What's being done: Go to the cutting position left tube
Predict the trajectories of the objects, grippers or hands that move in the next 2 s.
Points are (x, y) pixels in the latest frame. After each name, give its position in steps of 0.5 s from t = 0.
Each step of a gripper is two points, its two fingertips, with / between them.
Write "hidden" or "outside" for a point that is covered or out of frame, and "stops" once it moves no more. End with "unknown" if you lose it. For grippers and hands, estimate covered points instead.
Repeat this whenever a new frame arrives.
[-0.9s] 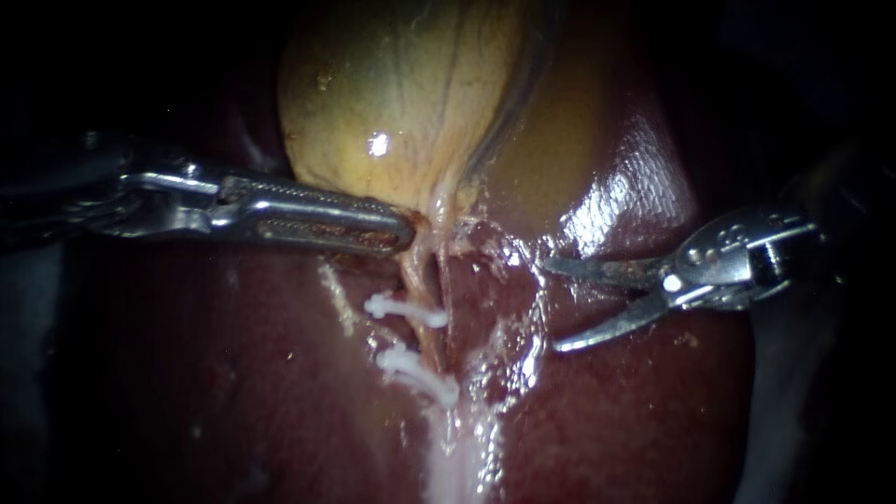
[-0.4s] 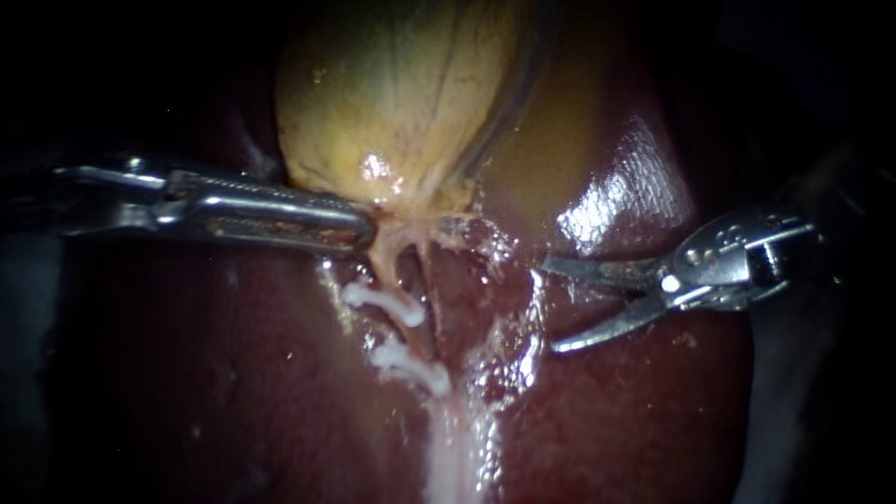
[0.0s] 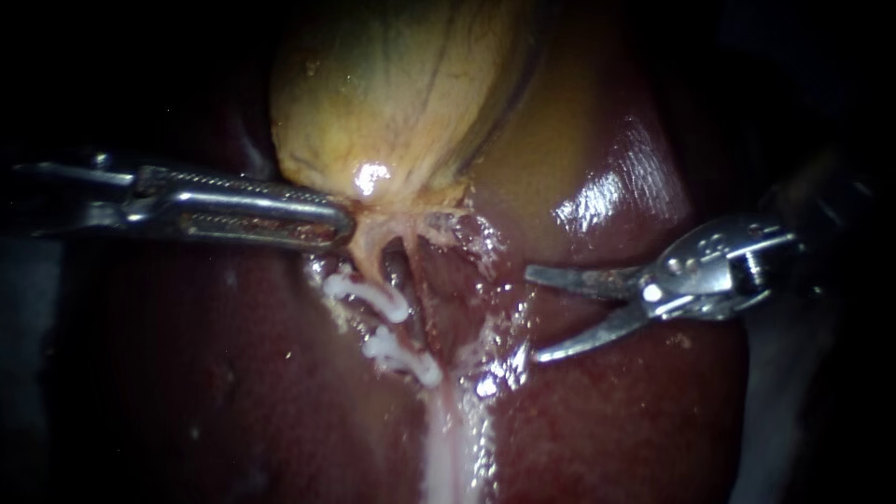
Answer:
right gripper: (525, 272)/(532, 357) (437, 301)/(440, 386) (392, 302)/(396, 382) (353, 306)/(352, 380) (314, 309)/(308, 378)

